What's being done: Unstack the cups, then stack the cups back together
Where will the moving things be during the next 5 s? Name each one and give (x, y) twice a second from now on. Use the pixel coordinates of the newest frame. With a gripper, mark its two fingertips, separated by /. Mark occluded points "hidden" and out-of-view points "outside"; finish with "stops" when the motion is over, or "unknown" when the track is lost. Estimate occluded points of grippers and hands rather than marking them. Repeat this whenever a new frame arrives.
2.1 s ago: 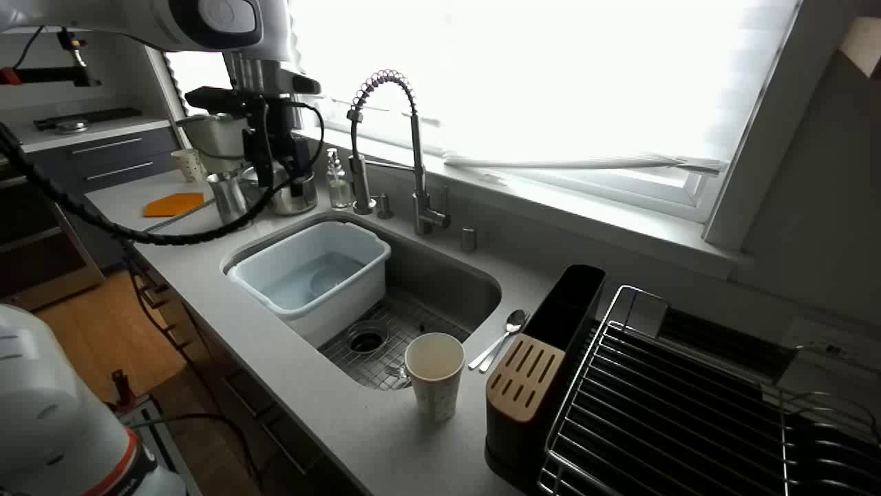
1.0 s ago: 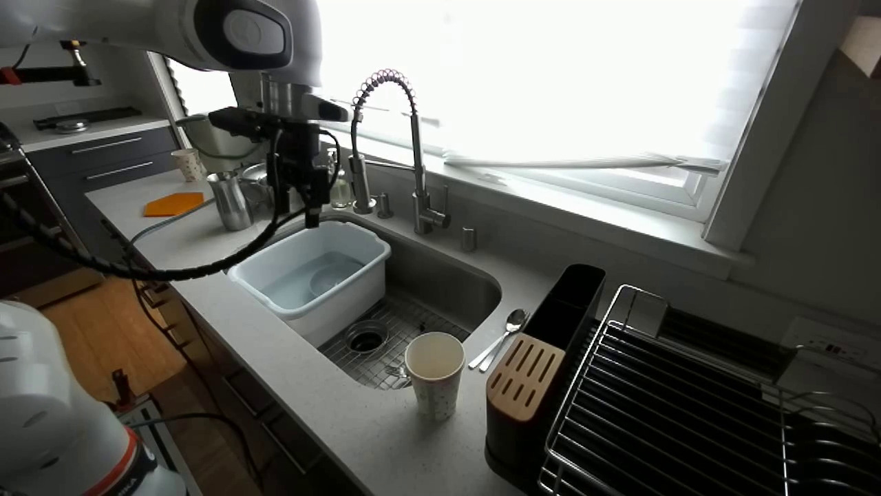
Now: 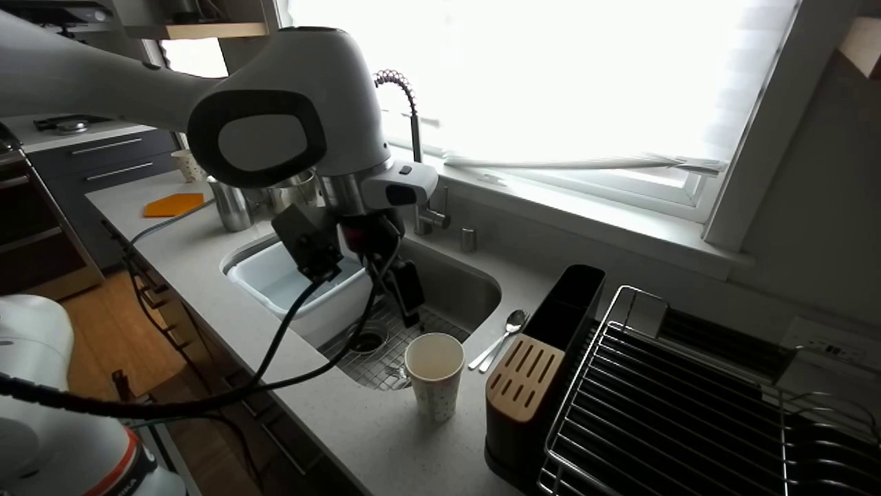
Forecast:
patterned paper cup: (435, 375) (435, 375) (435, 375) (435, 375) (435, 375) (440, 375) (446, 376) (451, 376) (459, 362) (467, 346) (475, 314)
patterned paper cup: (435, 379) (435, 379) (435, 379) (435, 379) (435, 379) (440, 380) (446, 381) (451, 382) (459, 380) (467, 377) (475, 376)
gripper: (412, 324)/(384, 296) (413, 323)/(383, 296) (417, 340)/(377, 316) (421, 351)/(377, 329) (431, 353)/(385, 333) (424, 355)/(396, 342) (412, 352)/(410, 351) (424, 352)/(422, 351) (438, 339)/(436, 338) (444, 322)/(442, 322) (448, 291)/(446, 290)

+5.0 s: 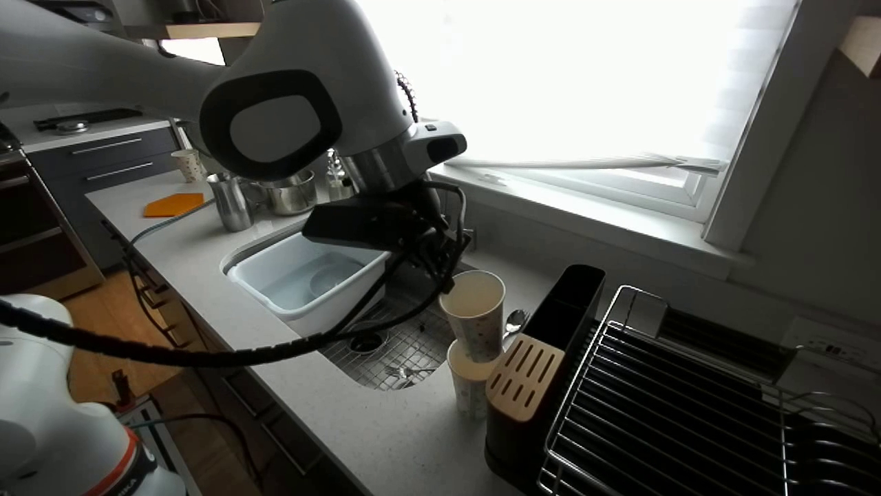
patterned paper cup: (475, 314) (449, 299) (430, 327) (411, 358) (399, 383) (401, 391) (404, 400) stops
gripper: (448, 291)/(446, 290) (427, 268)/(425, 268) (367, 293)/(365, 292) (366, 329)/(364, 328) (379, 354)/(377, 353) (384, 368)/(383, 367) (390, 375)/(383, 370) (419, 340)/(390, 323) (449, 328)/(411, 307) (462, 345)/(426, 323) (464, 352)/(442, 337)

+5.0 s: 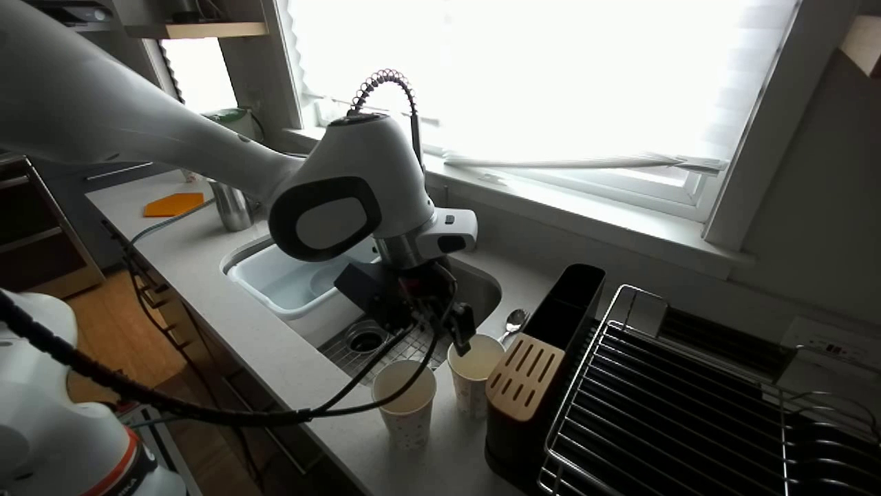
patterned paper cup: (475, 376) (480, 353) (488, 322) (474, 296) (425, 297) (400, 323) (394, 350) (403, 360) (406, 362) (402, 396) (401, 404)
gripper: (464, 352)/(442, 337) (457, 350)/(454, 348) (478, 317)/(477, 316) (460, 263)/(458, 262) (403, 265)/(401, 265) (385, 292)/(383, 292) (379, 316)/(377, 315) (385, 326)/(383, 325) (389, 328)/(387, 327) (398, 330)/(377, 322) (411, 315)/(366, 300)

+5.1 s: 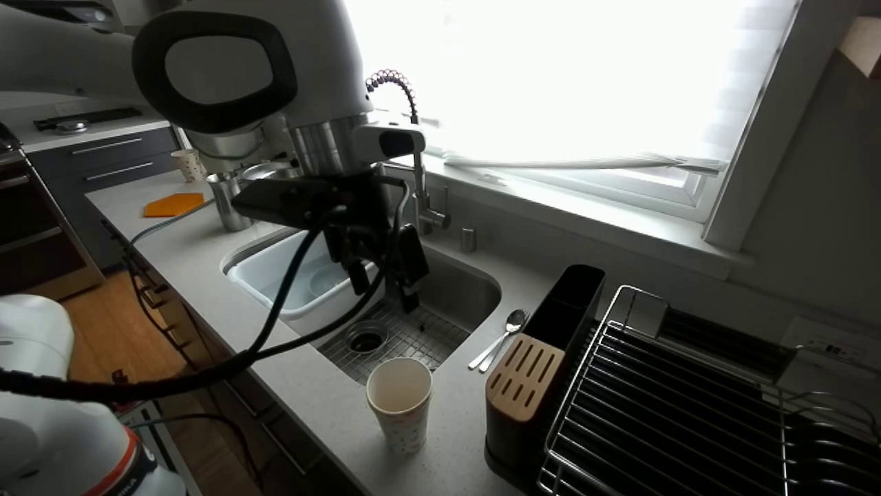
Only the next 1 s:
gripper: (411, 311)/(366, 295) (403, 308)/(363, 287) (388, 323)/(355, 295)

